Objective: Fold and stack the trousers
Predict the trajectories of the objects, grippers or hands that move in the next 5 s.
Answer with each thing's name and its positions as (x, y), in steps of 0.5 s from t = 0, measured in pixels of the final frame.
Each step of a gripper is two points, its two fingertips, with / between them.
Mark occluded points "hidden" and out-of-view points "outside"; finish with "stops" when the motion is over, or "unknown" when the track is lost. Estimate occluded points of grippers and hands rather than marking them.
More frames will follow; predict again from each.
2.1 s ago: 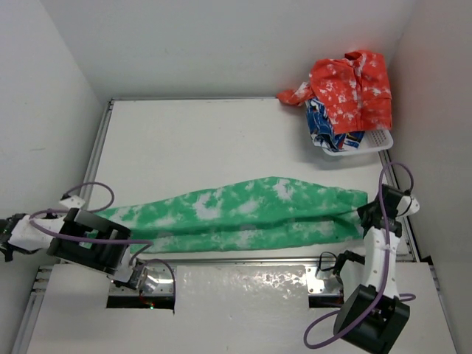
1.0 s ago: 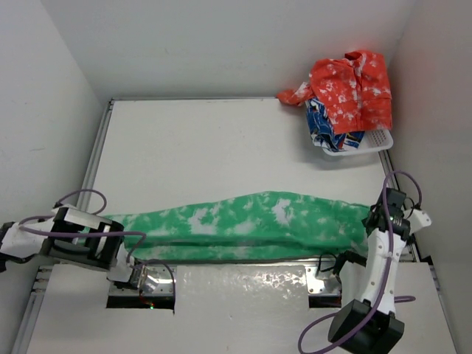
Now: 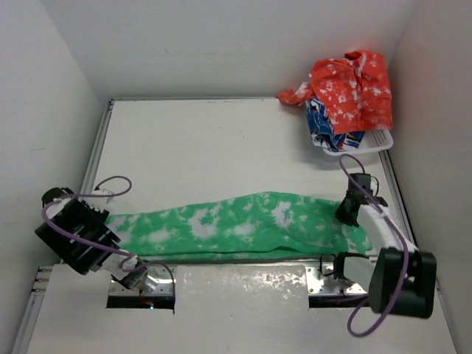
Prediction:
green tie-dye trousers: (247, 229) (246, 189) (239, 182) (234, 183) (230, 184) (243, 181) (257, 181) (261, 182) (261, 182) (261, 182) (187, 169)
robot's left gripper: (88, 232)/(97, 236) (100, 185)/(108, 188) (77, 171)/(88, 169) (94, 193)/(105, 187) (91, 188)/(91, 188) (153, 139)/(154, 139) (228, 151)/(228, 151) (254, 176)/(267, 192) (164, 150)/(178, 151) (178, 188)/(181, 188) (115, 158)/(115, 158)
robot's right gripper: (341, 219)/(342, 219) (338, 188)/(339, 188) (341, 174)/(343, 175) (343, 163)/(346, 165) (341, 171)/(344, 172) (336, 182)/(339, 183) (334, 186)/(337, 187) (330, 177)/(342, 182) (322, 161)/(336, 165) (326, 176)/(341, 182) (317, 183)/(331, 188)

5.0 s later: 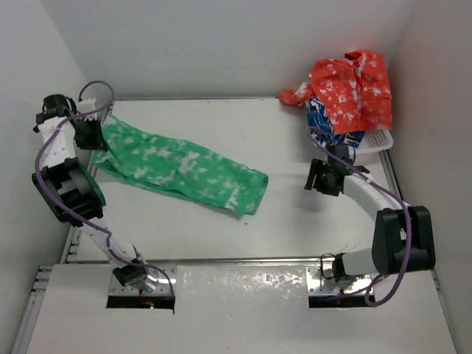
green tie-dye trousers: (178, 167) (201, 174) (210, 174) (213, 175) (213, 175) (215, 177) (228, 178) (262, 187) (287, 204) (292, 205) (292, 205)
robot's left gripper: (108, 148)/(108, 148) (197, 154)/(197, 154) (233, 166)/(233, 167) (235, 169)/(244, 182) (160, 145)/(177, 150) (159, 170)/(177, 174) (156, 175)/(174, 179) (152, 171)/(171, 175) stops
robot's right gripper: (307, 187)/(321, 191) (259, 188)/(272, 190) (250, 181)/(258, 182) (270, 170)/(285, 175) (260, 171)/(277, 175) (254, 200)/(261, 203) (257, 193)/(257, 193) (310, 202)/(310, 202) (339, 208)/(347, 205) (359, 181)/(370, 183) (323, 182)/(323, 182)

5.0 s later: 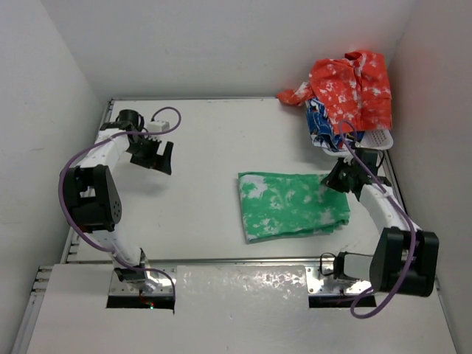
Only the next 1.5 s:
robot's right gripper: (323, 181)/(323, 181) (326, 172)/(334, 177) (387, 180)/(402, 203) (384, 184)/(399, 207)

